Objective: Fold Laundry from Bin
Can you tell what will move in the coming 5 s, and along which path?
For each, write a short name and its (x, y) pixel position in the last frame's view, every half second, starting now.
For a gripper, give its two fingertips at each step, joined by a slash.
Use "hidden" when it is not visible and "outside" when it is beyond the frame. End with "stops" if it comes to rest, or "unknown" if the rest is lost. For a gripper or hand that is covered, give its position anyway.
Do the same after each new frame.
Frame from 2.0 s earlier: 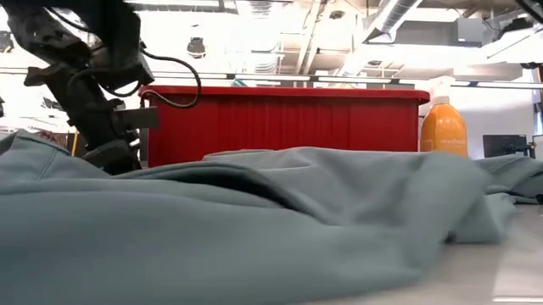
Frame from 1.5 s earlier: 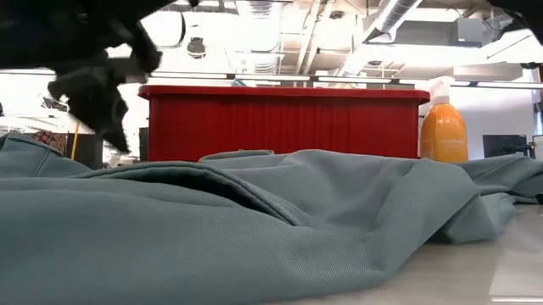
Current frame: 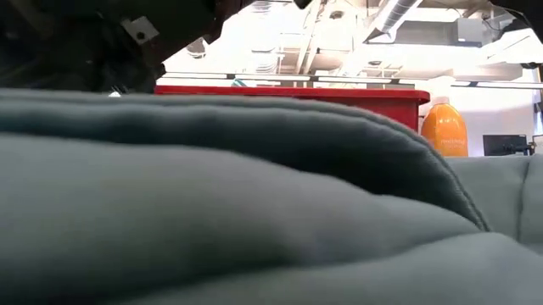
grey-green garment: (242, 208) (250, 220) (250, 220) (250, 226) (254, 228) (257, 230) (259, 231) (259, 232) (254, 232) (247, 231) (245, 230)
robot's left gripper: (14, 198)/outside (79, 155)/(64, 157) (18, 201)/outside outside outside outside outside outside outside outside outside
robot's right gripper: outside outside (138, 103)/(151, 108) (194, 79)/(202, 85) (271, 102)/(273, 102) (362, 208)/(363, 207) (359, 144)/(358, 146) (322, 211)/(326, 206) (335, 169)/(339, 163) (253, 84)/(257, 88) (125, 133)/(137, 130)

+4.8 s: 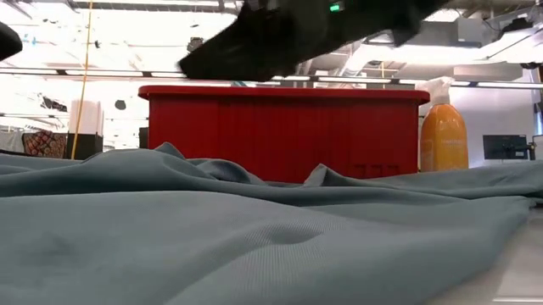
grey-green garment: (246, 230) (243, 230) (239, 230) (228, 227) (219, 224) (218, 221) (219, 218) (211, 196) (199, 161) (194, 146) (202, 162)
robot's right gripper: (162, 80)/(169, 85) (128, 166)/(139, 160) (176, 223)/(181, 215) (196, 228)/(196, 224) (197, 228)/(198, 226) (198, 228)/(198, 227) (226, 176)/(226, 176) (242, 119)/(242, 120) (269, 66)/(268, 67) (272, 28)/(271, 28) (277, 32)/(277, 32)

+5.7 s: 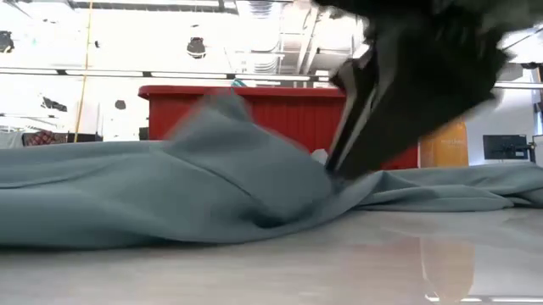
grey-green garment: (212, 185) (194, 183) (187, 183) (190, 183) (212, 183) (246, 186) (241, 185) (230, 183) (225, 181) (217, 184) (219, 190)
robot's left gripper: outside outside outside (137, 168)/(95, 158) (74, 153)/(46, 158) (76, 178)/(56, 187) (38, 220)/(15, 232) (15, 203)/outside (3, 204)/outside outside outside
robot's right gripper: (331, 156)/(319, 156) (403, 151)/(397, 155) (372, 148)/(372, 153) (361, 201)/(361, 198) (415, 219)/(414, 218) (406, 147)/(398, 150) (382, 192)/(377, 186) (426, 256)/(414, 248) (411, 145)/(398, 146) (473, 242)/(455, 235) outside

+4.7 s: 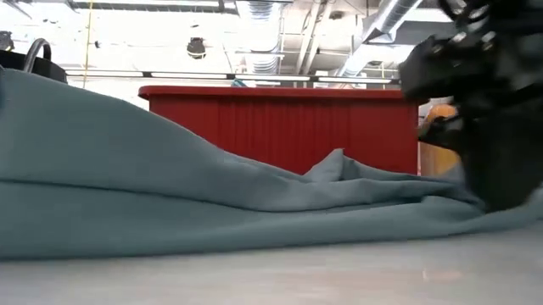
grey-green garment: (212, 186) (224, 192) (233, 197) (229, 196) (218, 195) stops
robot's right gripper: outside/(531, 251) outside outside/(534, 210) outside (436, 156)/(436, 156) (358, 124)/(360, 123) (445, 150)/(449, 143) (501, 169)/(513, 161) (512, 193)/(525, 185) (490, 207)/(490, 207) (512, 91)/(512, 91)

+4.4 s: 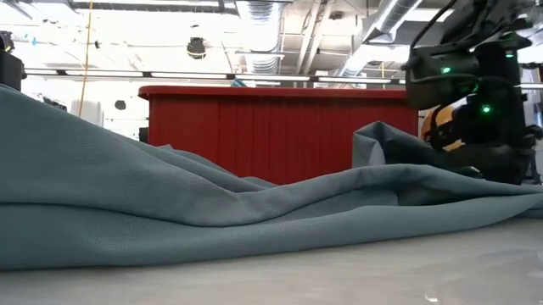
grey-green garment: (216, 195) (216, 196) (216, 197) (220, 195) (237, 181) (250, 176) (246, 202) (246, 202) (254, 197) stops
robot's right gripper: (503, 221)/(503, 220) (476, 109)/(477, 109) (513, 135)/(519, 131) (490, 199)/(499, 195) (466, 151)/(466, 151) (471, 52)/(471, 52) outside outside outside (514, 155)/(513, 157) (456, 227)/(462, 224)

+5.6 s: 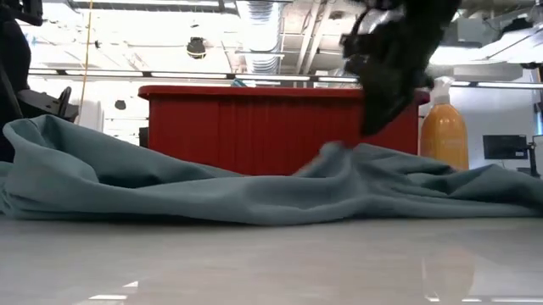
grey-green garment: (238, 186) (238, 187) (238, 188) (240, 189) (241, 190) (241, 190) (241, 191) (241, 191) (246, 195) stops
robot's right gripper: (375, 138)/(384, 135) (469, 173)/(480, 167) outside outside outside outside outside (524, 260)/(525, 260) outside (431, 152)/(431, 151) (432, 155)/(442, 152)

